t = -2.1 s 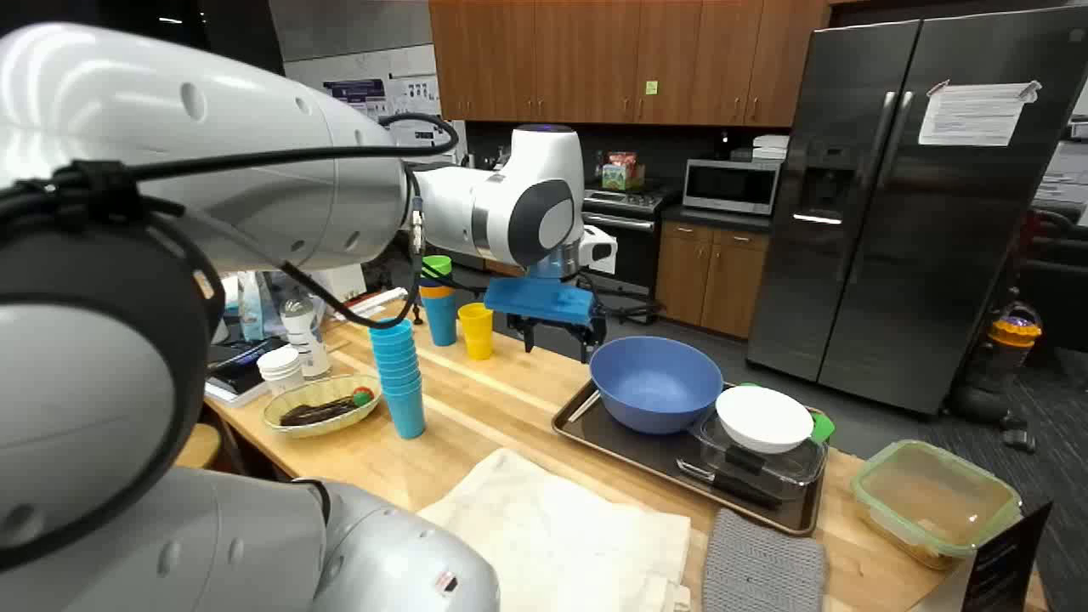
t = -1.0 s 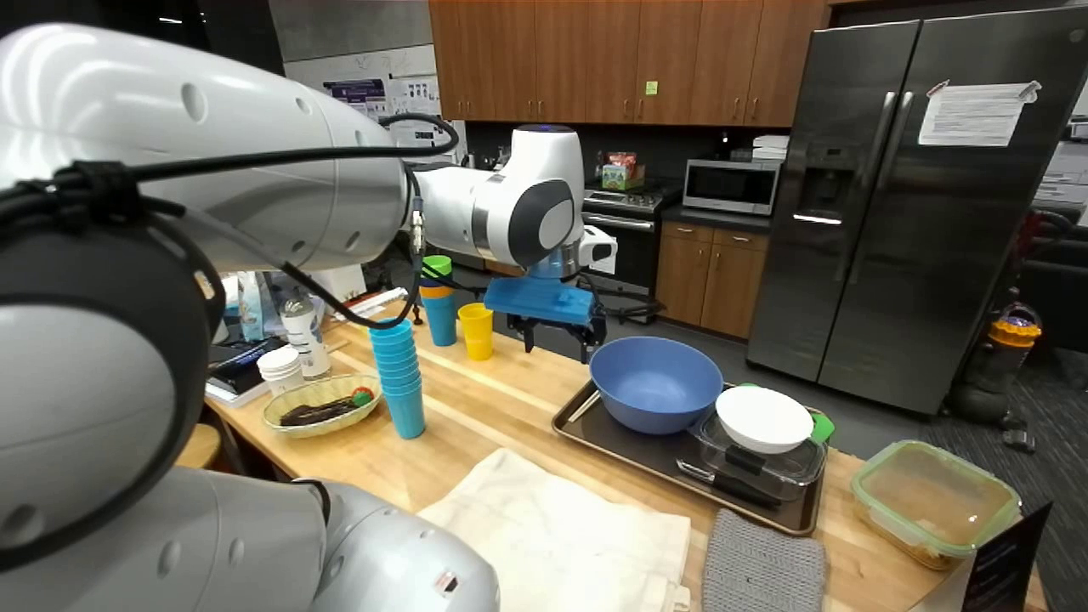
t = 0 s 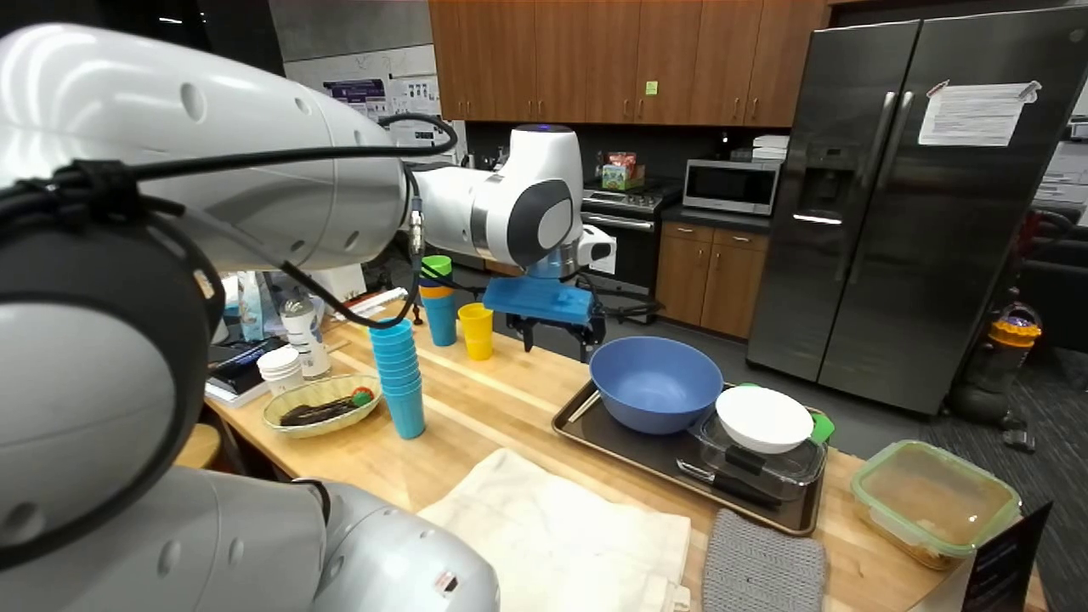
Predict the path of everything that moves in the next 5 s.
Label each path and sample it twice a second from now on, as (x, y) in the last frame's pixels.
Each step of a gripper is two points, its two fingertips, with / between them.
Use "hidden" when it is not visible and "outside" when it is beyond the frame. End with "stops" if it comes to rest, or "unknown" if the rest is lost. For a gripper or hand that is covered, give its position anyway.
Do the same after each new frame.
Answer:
gripper: (583, 361)/(532, 351) (569, 371)/(519, 356) (557, 383)/(507, 366) (557, 382)/(506, 365) (555, 383)/(505, 366) (532, 391)/(484, 367) (537, 387)/(492, 362) stops

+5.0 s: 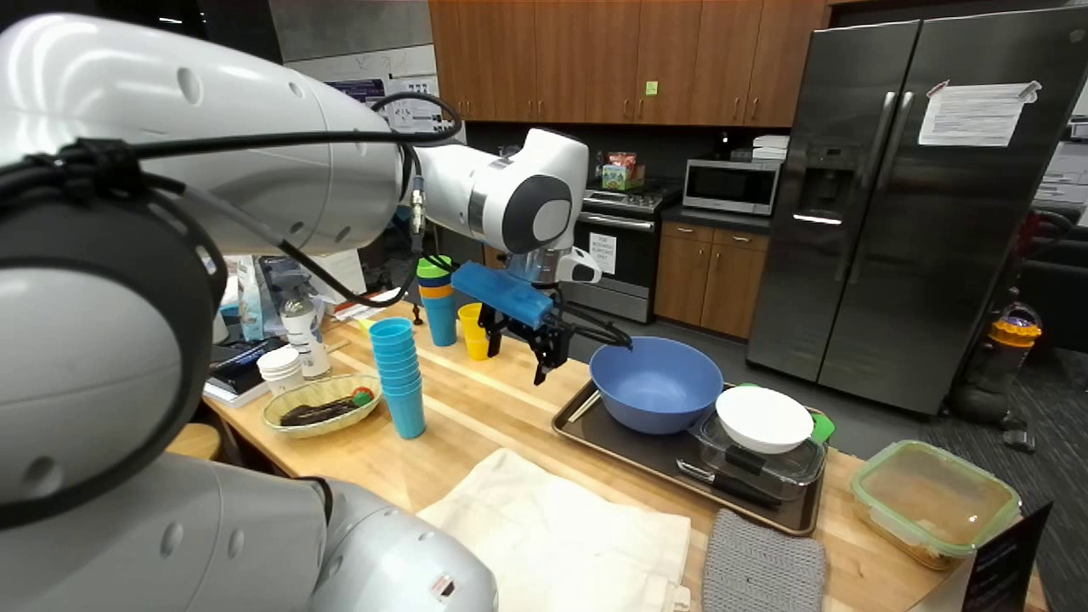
gripper: (537, 383)/(495, 358) (569, 379)/(524, 363) (596, 363)/(552, 353) (595, 366)/(552, 356) (595, 367)/(551, 357) (598, 358)/(555, 348) (607, 343)/(564, 336) (593, 359)/(552, 346) (584, 371)/(542, 356) (580, 378)/(534, 366) (579, 379)/(532, 367)

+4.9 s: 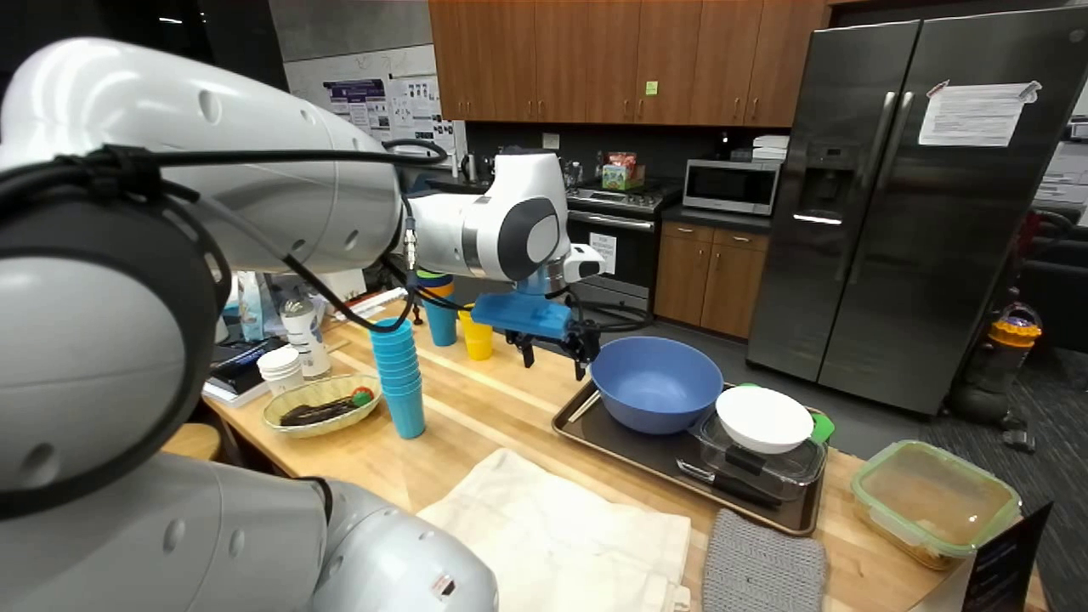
gripper: (579, 378)/(532, 367) (573, 380)/(529, 364) (576, 370)/(533, 355) (582, 359)/(533, 351) (580, 358)/(530, 351) (580, 358)/(530, 351) (580, 358)/(530, 351) (577, 358)/(527, 351) (556, 365)/(508, 350) (528, 359)/(482, 338) (513, 354)/(466, 334)

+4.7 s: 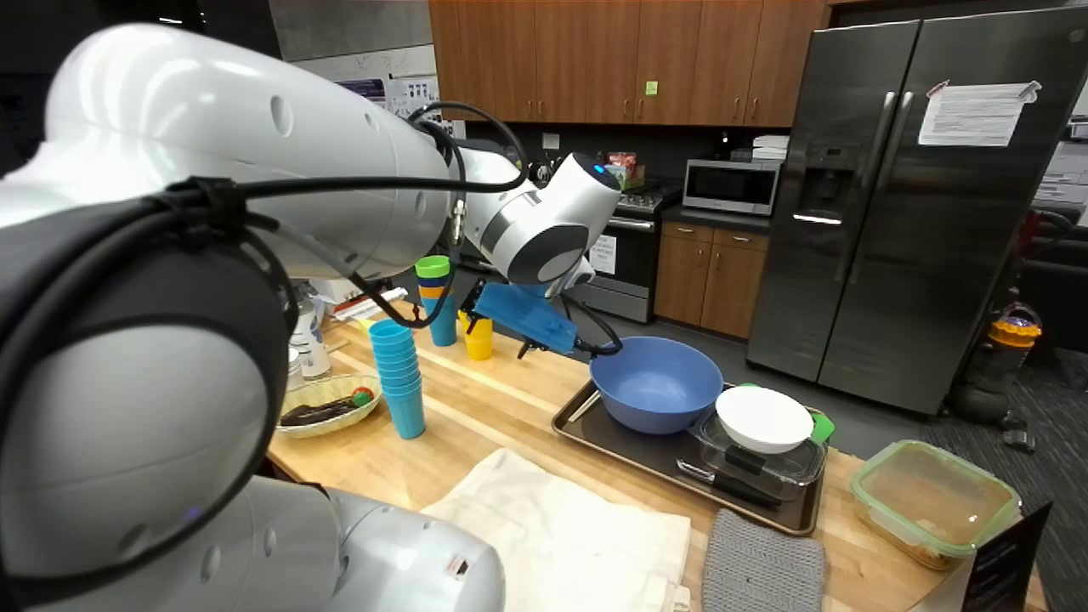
gripper: (518, 356)/(472, 334) (512, 360)/(464, 341) (527, 376)/(477, 357) (536, 376)/(487, 355) (537, 375)/(489, 353) (534, 378)/(486, 356) (511, 393)/(463, 366) stops

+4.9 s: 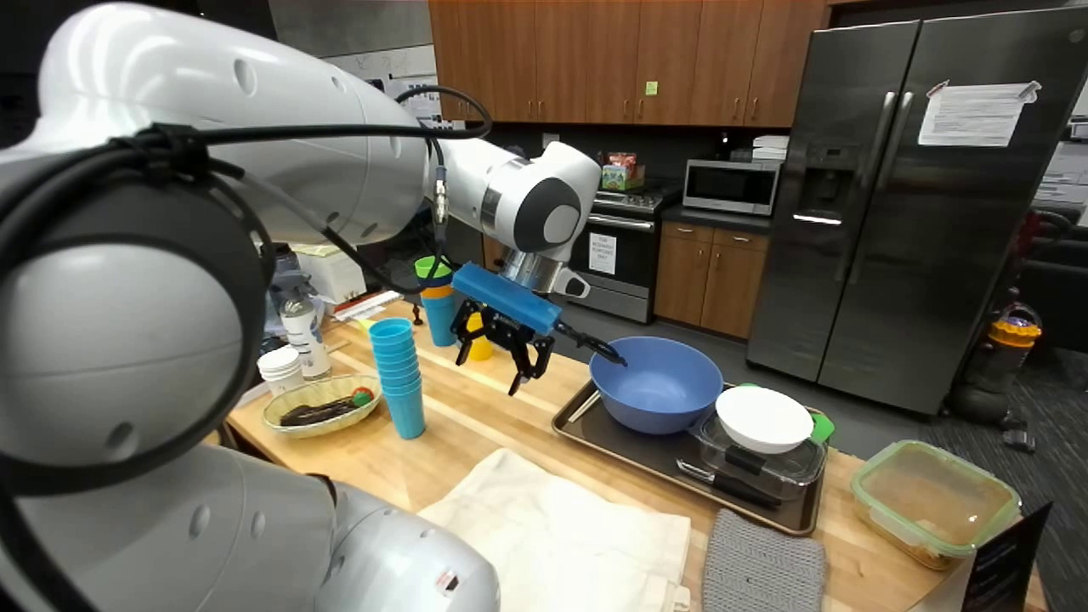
gripper: (510, 394)/(462, 367) (510, 394)/(462, 367) (497, 394)/(452, 365) (475, 394)/(436, 363) (501, 391)/(465, 361) (570, 409)/(529, 374) (566, 407)/(524, 373) (566, 407)/(525, 373) (566, 407)/(524, 373) (566, 407)/(524, 373) (559, 422)/(518, 388)

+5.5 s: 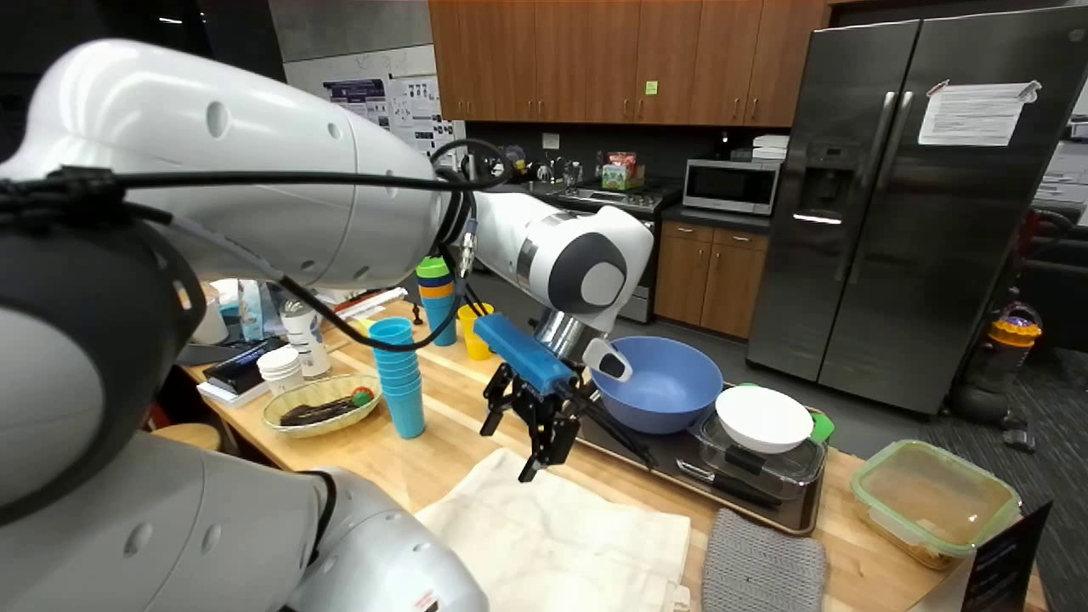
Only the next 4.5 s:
gripper: (524, 479)/(487, 437) (506, 523)/(476, 476) stops

